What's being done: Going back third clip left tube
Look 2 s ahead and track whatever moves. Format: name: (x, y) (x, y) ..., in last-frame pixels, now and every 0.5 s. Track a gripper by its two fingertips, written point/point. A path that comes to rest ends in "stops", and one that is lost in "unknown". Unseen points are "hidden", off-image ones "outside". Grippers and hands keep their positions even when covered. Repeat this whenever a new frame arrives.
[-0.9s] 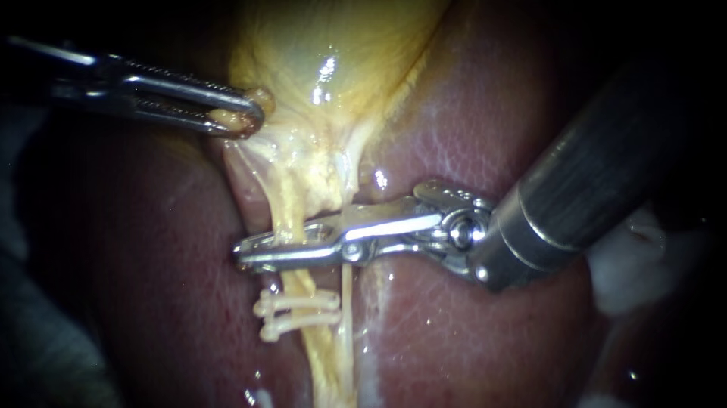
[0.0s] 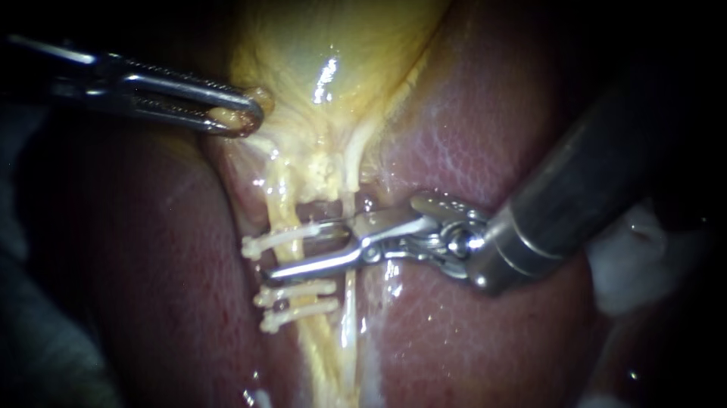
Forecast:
white surgical clip: (279, 239) (279, 239) (279, 239) (290, 247) (299, 253)
white surgical clip: (294, 292) (294, 292) (293, 292) (304, 298) (312, 301)
white surgical clip: (298, 314) (298, 314) (298, 314) (308, 319) (316, 323)
yellow gallbladder with tubes: (332, 91) (332, 91) (332, 91) (340, 96) (346, 100)
left gripper: (262, 114)/(257, 105) (263, 114)/(258, 105) (264, 114)/(259, 105) (285, 125)/(279, 116) (300, 134)/(294, 124)
right gripper: (254, 240)/(265, 277) (328, 218)/(334, 271) (401, 195)/(403, 266) (418, 192)/(419, 267) (420, 193)/(421, 267)

